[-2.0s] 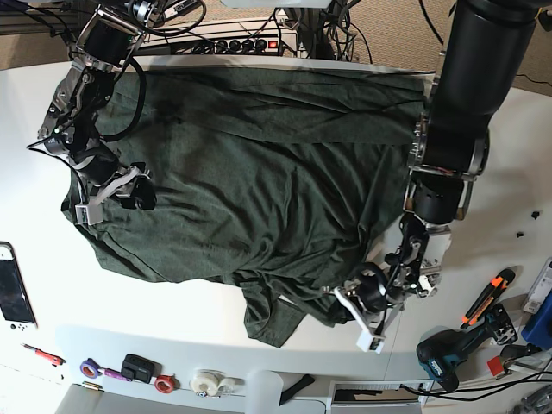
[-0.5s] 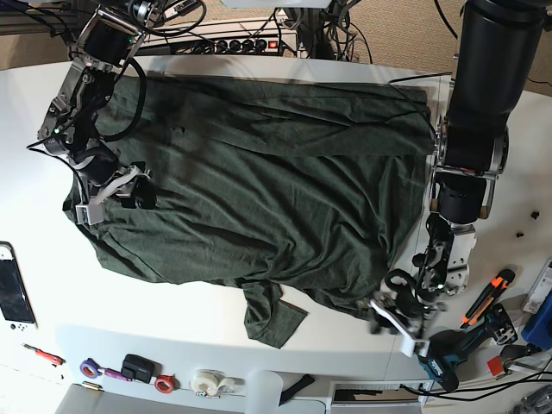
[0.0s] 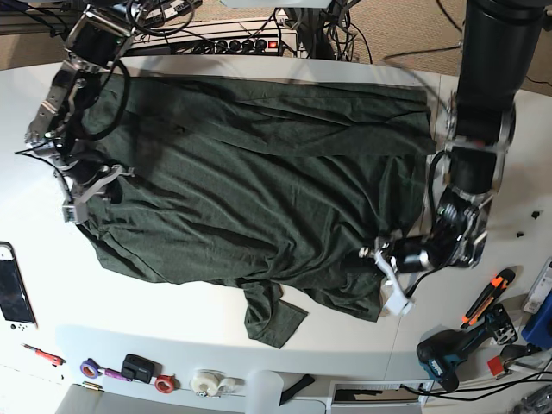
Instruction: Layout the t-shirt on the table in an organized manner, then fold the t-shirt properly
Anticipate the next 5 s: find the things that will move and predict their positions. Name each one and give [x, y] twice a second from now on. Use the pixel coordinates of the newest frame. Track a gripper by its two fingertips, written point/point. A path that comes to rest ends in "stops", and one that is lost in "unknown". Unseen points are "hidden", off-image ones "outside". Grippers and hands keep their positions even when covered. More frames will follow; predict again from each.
robot's left gripper: [347, 269]/[346, 269] [384, 221]/[384, 221] [427, 221]/[426, 221] [485, 211]/[478, 208] [494, 209]/[488, 207] [493, 203]/[487, 200] [465, 115]/[457, 113] [445, 116]/[437, 114] [431, 115]/[420, 112] [411, 109]/[410, 108] [418, 105]/[418, 105]
robot's right gripper: [124, 194]/[123, 194] [85, 185]/[85, 185] [36, 123]/[36, 123] [44, 81]/[41, 76] [62, 100]/[58, 89] [79, 100]/[79, 99] [80, 99]/[80, 98] [80, 99]/[80, 98] [80, 99]/[80, 98] [82, 99]/[81, 98] [84, 96]/[83, 95]

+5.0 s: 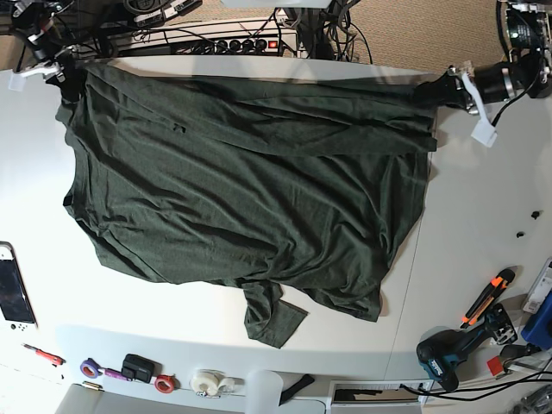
dark green long-sleeved t-shirt: [251, 184] [248, 176] [247, 175] [247, 201] stops
robot's left gripper: [418, 105]/[418, 105] [435, 100]/[434, 100] [438, 100]/[437, 100] [444, 162]/[443, 162] [450, 190]/[450, 190] [437, 191]/[436, 191] [430, 197]/[414, 190] [434, 215]/[418, 208] [475, 267]/[459, 263] [406, 218]/[405, 218] [392, 217]/[392, 217]
robot's right gripper: [84, 96]/[83, 95] [60, 88]/[59, 87] [55, 93]/[55, 92] [58, 126]/[58, 126] [81, 146]/[80, 146] [80, 140]/[80, 140] [80, 139]/[79, 138] [73, 157]/[64, 150] [48, 182]/[33, 176] [64, 166]/[64, 166] [81, 162]/[81, 161]

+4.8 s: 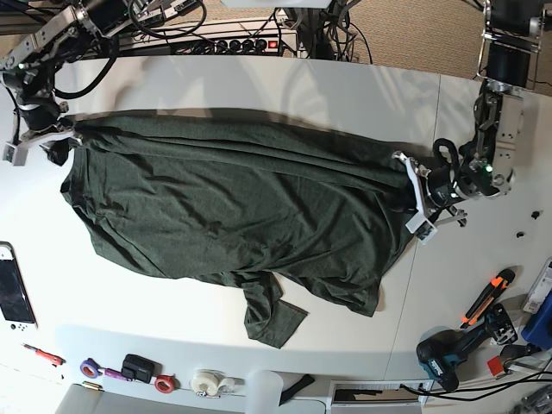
dark green long-sleeved t-shirt: [248, 204] [247, 204] [247, 204] [247, 204] [247, 204] [241, 191] [242, 181] [245, 175] [244, 172] [243, 169] [242, 166]
robot's left gripper: [395, 211]/[395, 211] [397, 220]/[397, 220] [394, 227]/[394, 227] [400, 203]/[399, 203] [403, 192]/[403, 192] [394, 151]/[394, 151] [420, 138]/[420, 138] [430, 140]/[429, 140] [420, 131]/[420, 130] stops
robot's right gripper: [69, 158]/[69, 158] [93, 171]/[93, 171] [104, 156]/[104, 156] [106, 147]/[106, 147] [108, 142]/[107, 142] [102, 125]/[102, 125] [82, 120]/[82, 120] [85, 115]/[85, 115] [84, 104]/[84, 104] [92, 87]/[91, 87] [92, 73]/[91, 73]

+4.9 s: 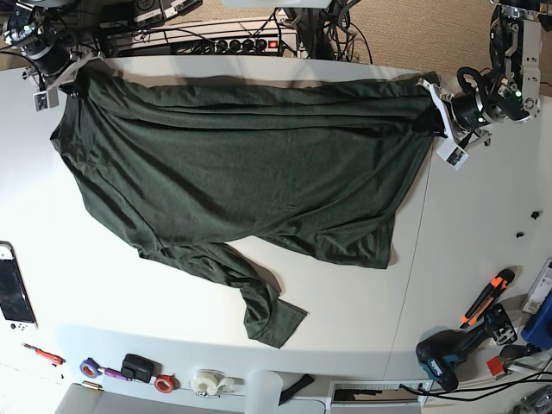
dark green long-sleeved t-shirt: [242, 167] [239, 159] [237, 154] [238, 154] [238, 154] [239, 154] [239, 154] [242, 157] stops
robot's left gripper: [418, 134]/[418, 133] [417, 134]/[417, 134] [415, 135]/[414, 135] [409, 159]/[401, 152] [436, 249]/[423, 246] [410, 257]/[398, 263] [343, 248]/[327, 247] [352, 258]/[351, 258] [369, 258]/[368, 258] stops
robot's right gripper: [96, 76]/[96, 76] [69, 65]/[69, 65] [76, 97]/[67, 98] [75, 119]/[66, 119] [63, 184]/[54, 183] [78, 186]/[70, 185] [79, 185]/[70, 184] [85, 184]/[77, 183] [80, 205]/[63, 202] [108, 221]/[90, 216] [142, 215]/[124, 214]

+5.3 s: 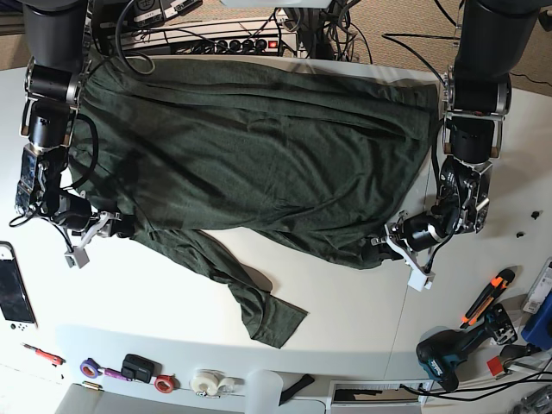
dark green long-sleeved t-shirt: [245, 160] [246, 160] [246, 160] [246, 160] [244, 150] [242, 143] [241, 140] [241, 139] [241, 139] [242, 137] [242, 128]
robot's left gripper: [369, 257]/[368, 257] [366, 259]/[365, 259] [376, 273]/[375, 273] [377, 276]/[377, 276] [409, 249]/[409, 249] [412, 209]/[412, 209] [411, 191]/[410, 191] [457, 244]/[448, 243] [488, 296]/[478, 294] [490, 304]/[480, 302] [491, 305]/[480, 303]
robot's right gripper: [141, 211]/[124, 211] [131, 203]/[130, 203] [101, 186]/[100, 186] [97, 184]/[96, 184] [95, 157]/[94, 157] [88, 120]/[87, 120] [96, 115]/[95, 114] [74, 147]/[57, 143] [117, 227]/[98, 224] [196, 233]/[195, 233] [191, 214]/[190, 215]

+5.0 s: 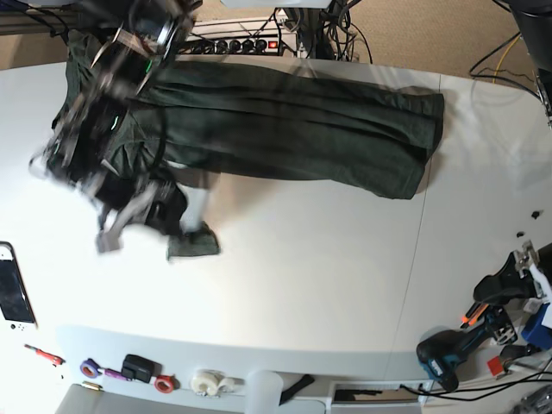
robot's left gripper: [491, 304]/[480, 303] [491, 304]/[481, 302] [491, 304]/[480, 302] [489, 303]/[479, 302] [423, 302]/[411, 300] [420, 302]/[408, 300] [421, 302]/[409, 300] [422, 302]/[410, 300] [422, 302]/[410, 300] [422, 302]/[410, 300] [451, 281]/[439, 278]
robot's right gripper: [186, 226]/[185, 226] [265, 160]/[264, 161] [318, 125]/[298, 141] [273, 178]/[249, 186] [198, 188]/[184, 183] [248, 196]/[234, 194] [255, 182]/[254, 182] [357, 151]/[356, 152] [393, 149]/[392, 150] [413, 143]/[401, 168] [299, 237]/[275, 251]

